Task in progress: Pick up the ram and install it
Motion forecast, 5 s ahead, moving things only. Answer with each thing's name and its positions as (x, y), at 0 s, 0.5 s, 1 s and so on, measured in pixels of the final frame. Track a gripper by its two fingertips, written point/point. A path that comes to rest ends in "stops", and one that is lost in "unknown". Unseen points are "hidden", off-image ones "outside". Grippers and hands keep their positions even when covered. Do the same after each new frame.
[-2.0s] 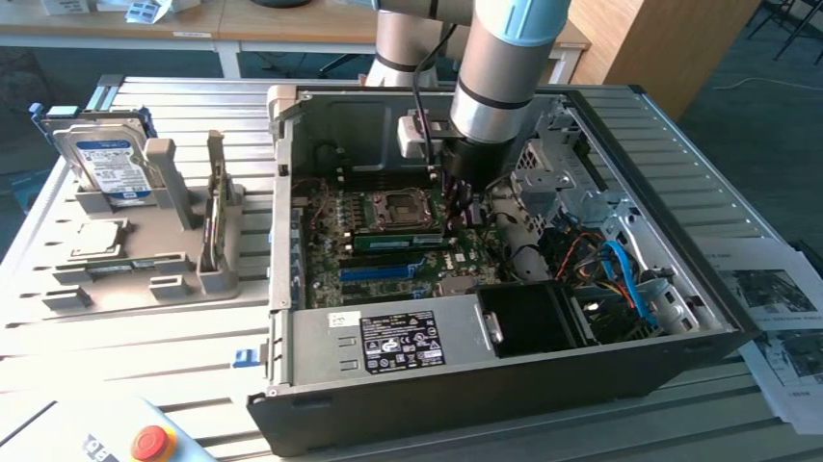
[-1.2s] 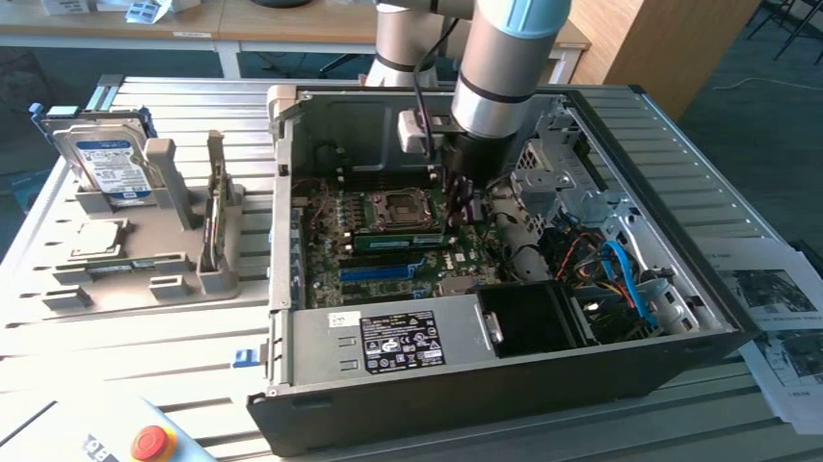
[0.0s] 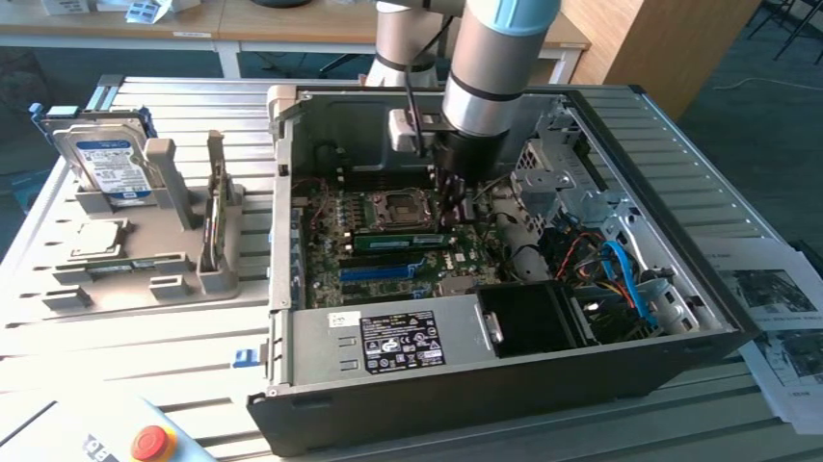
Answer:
black robot gripper: (441, 227)/(445, 223) (427, 227)/(431, 223) (415, 227)/(418, 223) (403, 227)/(407, 223) (394, 227)/(398, 224) (389, 228)/(393, 224) stops

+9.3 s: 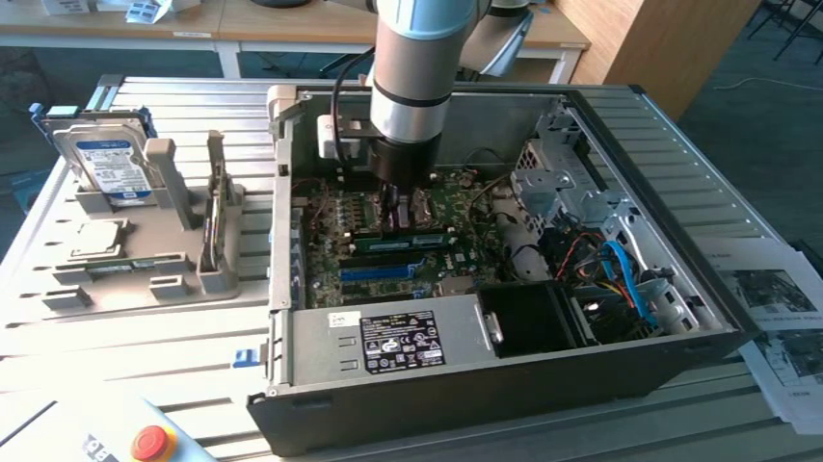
black robot gripper: (385, 235)/(388, 231) (383, 233)/(387, 229) (381, 231)/(385, 227) (380, 229)/(384, 225) (378, 228)/(382, 225) (378, 227)/(382, 223) (378, 223)/(382, 220) (378, 218)/(382, 214) (379, 216)/(383, 212) (382, 216)/(386, 212) (387, 216)/(391, 212)

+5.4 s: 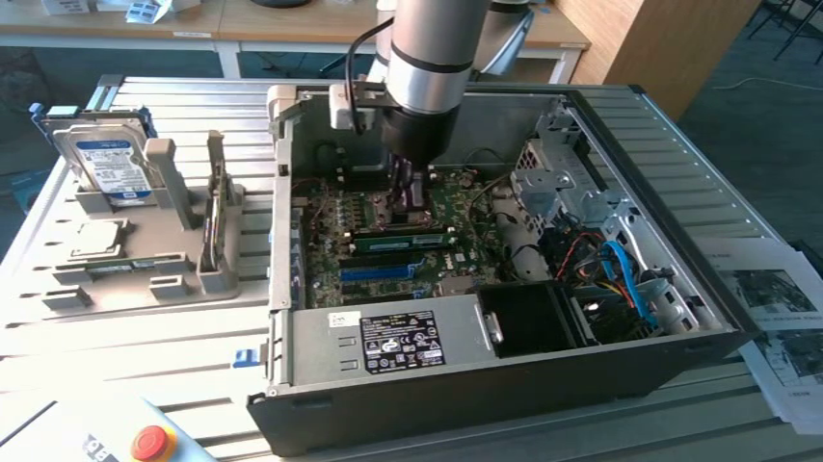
black robot gripper: (392, 216)/(396, 212) (393, 216)/(397, 212) (393, 214)/(397, 210) (393, 210)/(397, 207) (393, 209)/(397, 205) (393, 208)/(397, 204) (393, 208)/(397, 204) (393, 205)/(397, 201) (394, 200)/(398, 196) (395, 193)/(399, 189) (396, 188)/(399, 184)

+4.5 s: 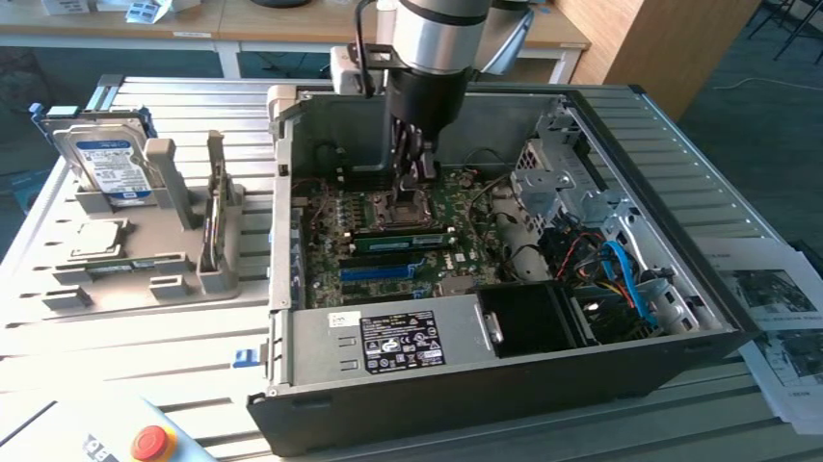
black robot gripper: (395, 193)/(399, 189) (396, 188)/(399, 184) (396, 183)/(400, 179) (397, 179)/(401, 175) stops

